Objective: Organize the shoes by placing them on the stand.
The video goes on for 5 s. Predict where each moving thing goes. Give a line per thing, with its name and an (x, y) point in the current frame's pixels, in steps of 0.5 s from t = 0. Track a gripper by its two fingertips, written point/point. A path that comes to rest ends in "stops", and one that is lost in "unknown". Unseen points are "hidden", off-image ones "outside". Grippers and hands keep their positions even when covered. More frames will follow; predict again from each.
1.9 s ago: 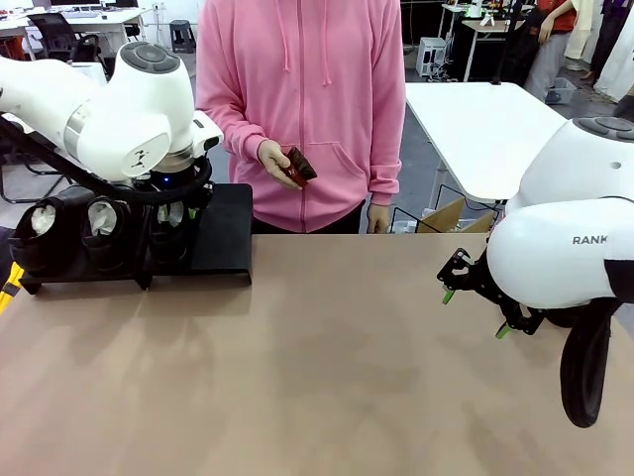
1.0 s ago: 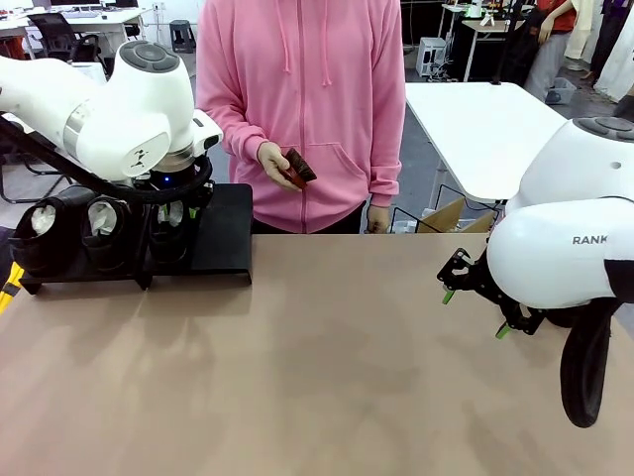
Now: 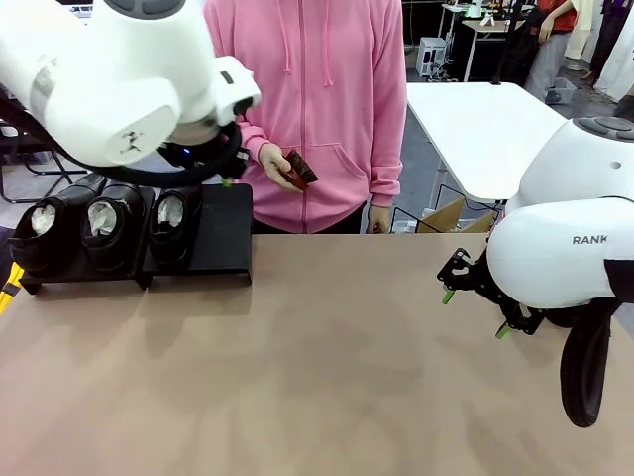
black leather shoe: (546, 280) (546, 280) (546, 280) (546, 280) (546, 280) (546, 280) (546, 280) (546, 280) (547, 279) (548, 279) (520, 272)
robot's left gripper: (220, 178)/(194, 172) (300, 249)/(278, 239) (292, 267)/(273, 259) (303, 271)/(283, 262) stops
robot's right gripper: (497, 334)/(448, 301) (497, 334)/(448, 300) (497, 333)/(449, 300) (550, 271)/(496, 255) (546, 238)/(504, 247) (553, 254)/(513, 262) (549, 274)/(511, 281) (548, 278)/(519, 282) (543, 284)/(533, 285) (539, 284)/(537, 284) (520, 270)/(517, 269)

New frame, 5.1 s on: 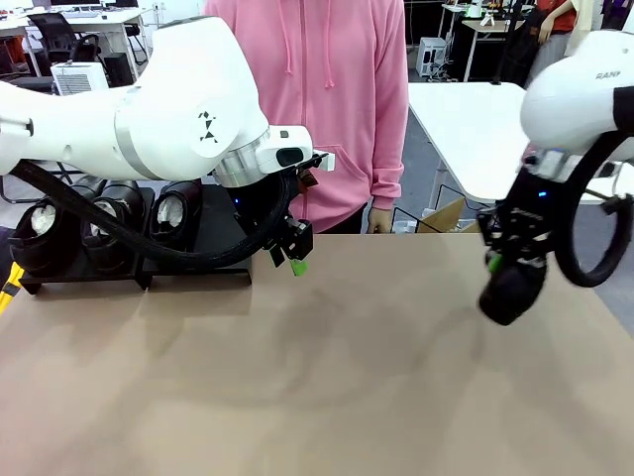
black leather shoe: (513, 270) (449, 323) (420, 337) (407, 345) stops
robot's left gripper: (302, 271)/(282, 262) (301, 271)/(282, 263) (301, 271)/(282, 263) (301, 271)/(282, 263) (301, 271)/(282, 263) (301, 271)/(282, 263) (301, 271)/(282, 263) (311, 286)/(290, 277) (376, 311)/(347, 307) (418, 328)/(373, 321) (419, 327)/(365, 322)
robot's right gripper: (501, 271)/(498, 270) (429, 317)/(426, 316) (406, 332)/(403, 332) (406, 330)/(384, 326) (423, 321)/(377, 310) (425, 323)/(375, 312) (425, 322)/(375, 312) (446, 309)/(395, 295) (560, 283)/(506, 256) (575, 307)/(523, 277) (575, 302)/(522, 273)

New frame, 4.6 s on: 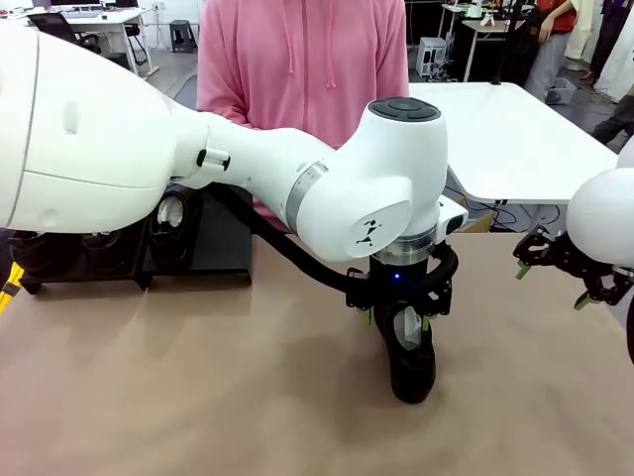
black leather shoe: (406, 347) (406, 347) (406, 347) (407, 347) (408, 347) (359, 318) (297, 282) (252, 251) (231, 231) (217, 213) (223, 213)
robot's left gripper: (423, 326)/(372, 319) (417, 327)/(363, 323) (409, 336)/(358, 333) (403, 343)/(366, 341) (397, 350)/(386, 349) (396, 346)/(393, 346) (305, 296)/(302, 296) (229, 249)/(227, 249) (201, 232)/(198, 232) (203, 220)/(200, 221) (209, 220)/(207, 220)

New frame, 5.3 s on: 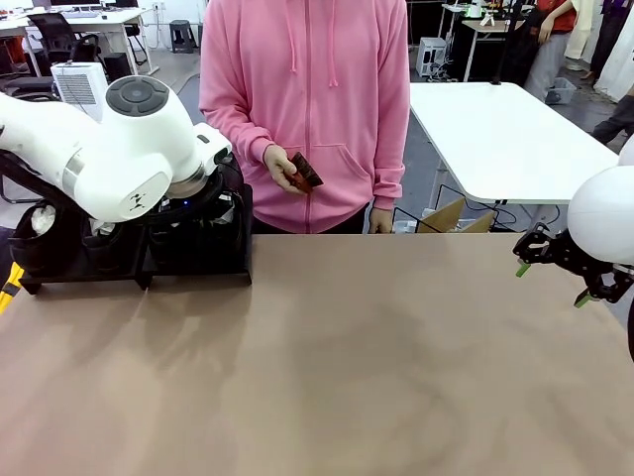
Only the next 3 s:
robot's left gripper: (210, 223)/(208, 223) (214, 220)/(195, 221) (222, 208)/(192, 208) stops

